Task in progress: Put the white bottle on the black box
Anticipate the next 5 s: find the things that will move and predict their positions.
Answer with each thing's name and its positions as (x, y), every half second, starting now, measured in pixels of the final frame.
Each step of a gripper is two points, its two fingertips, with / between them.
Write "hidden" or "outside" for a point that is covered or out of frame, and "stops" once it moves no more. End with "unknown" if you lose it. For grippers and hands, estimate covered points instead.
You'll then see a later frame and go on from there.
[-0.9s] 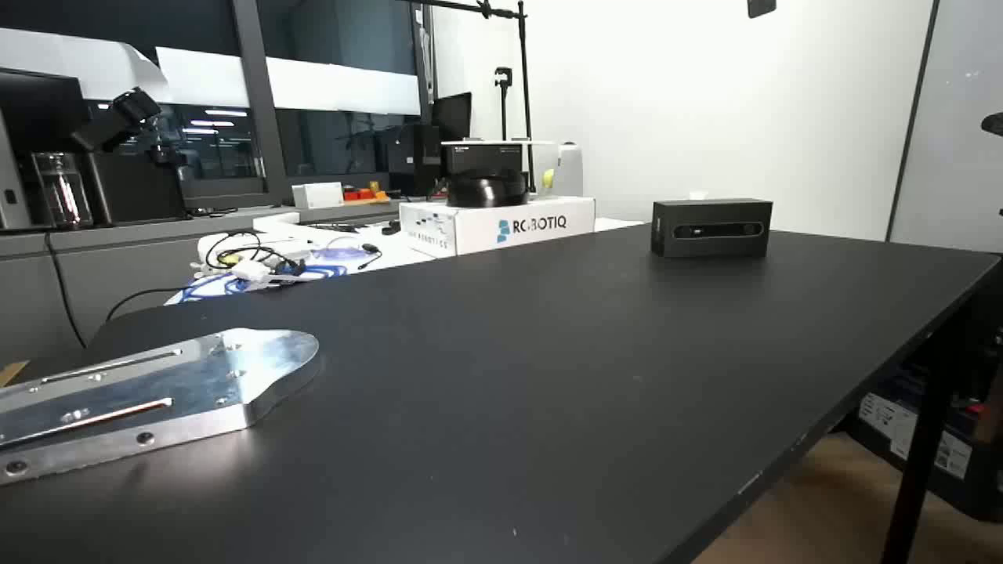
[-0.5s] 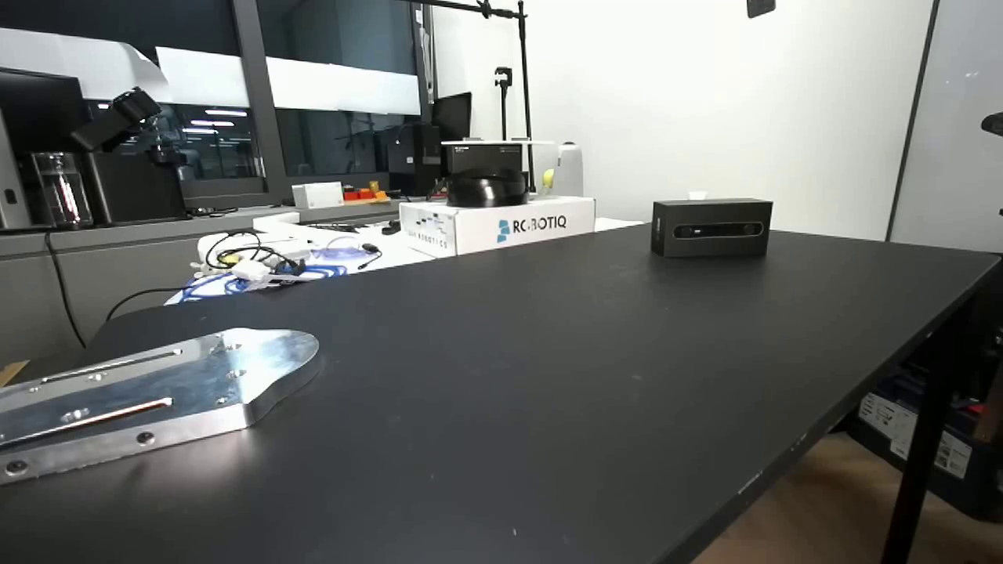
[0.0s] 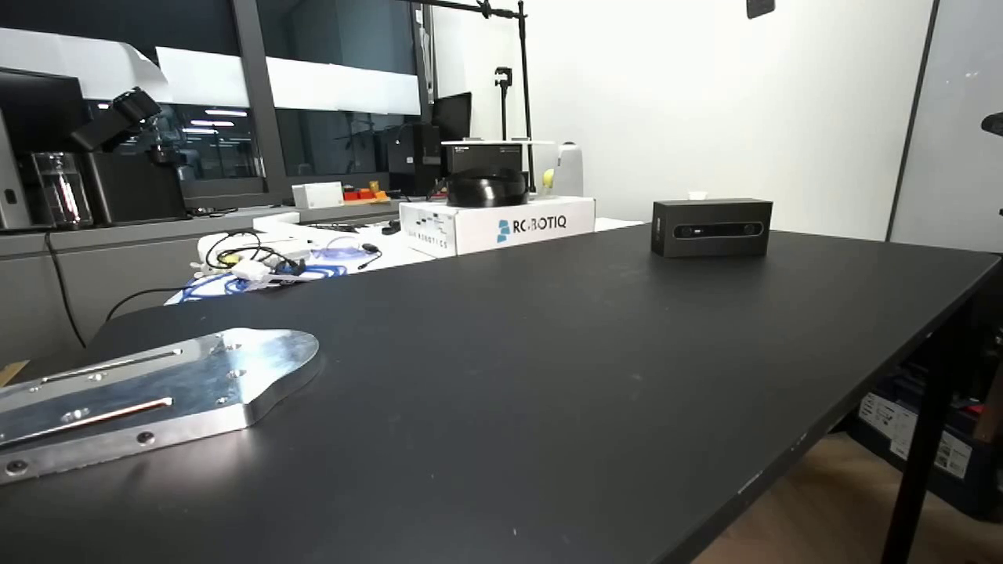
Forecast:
white bottle: (696, 216) (696, 216) (696, 216) (696, 216) (696, 216) (696, 216) (696, 216) (696, 216) (693, 216) (687, 193) (703, 161)
black two-finger gripper: (752, 19)/(768, 13) (698, 57)/(728, 54) (651, 91)/(694, 92) (653, 103)/(696, 104) (655, 114)/(698, 116) (660, 130)/(702, 131) (674, 160)/(717, 161) (677, 187)/(718, 188) (678, 201)/(706, 201) (677, 175)/(700, 175) (692, 142)/(717, 142)

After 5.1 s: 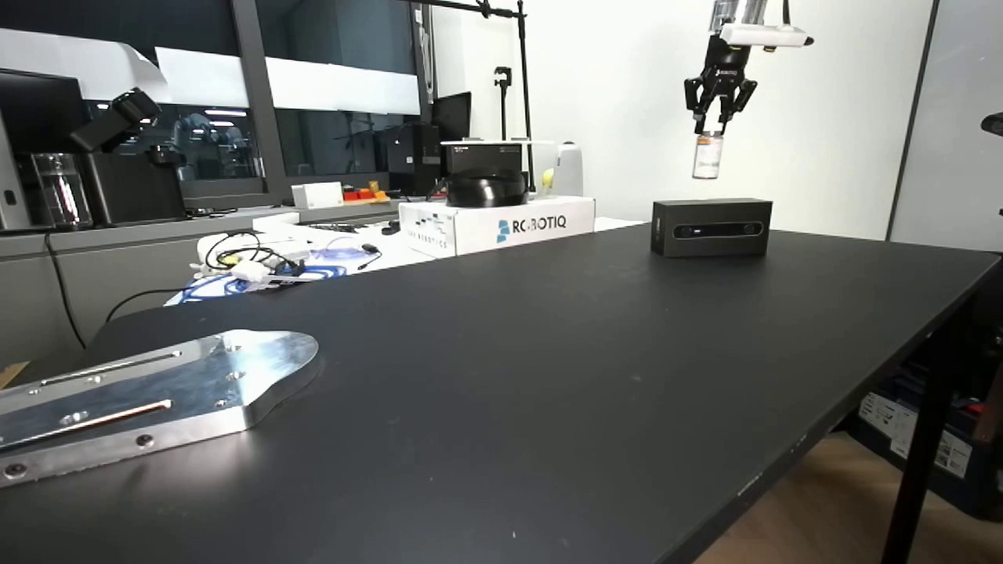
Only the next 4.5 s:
white bottle: (708, 152) (730, 164) (736, 169) (733, 169) stops
black two-finger gripper: (697, 133)/(722, 133) (720, 141)/(744, 143) (727, 146)/(751, 147) (725, 145)/(751, 147) (722, 144)/(746, 146) (721, 150)/(744, 151) (721, 152)/(745, 152) (721, 152)/(746, 152) (719, 147)/(747, 147) (716, 121)/(754, 124)

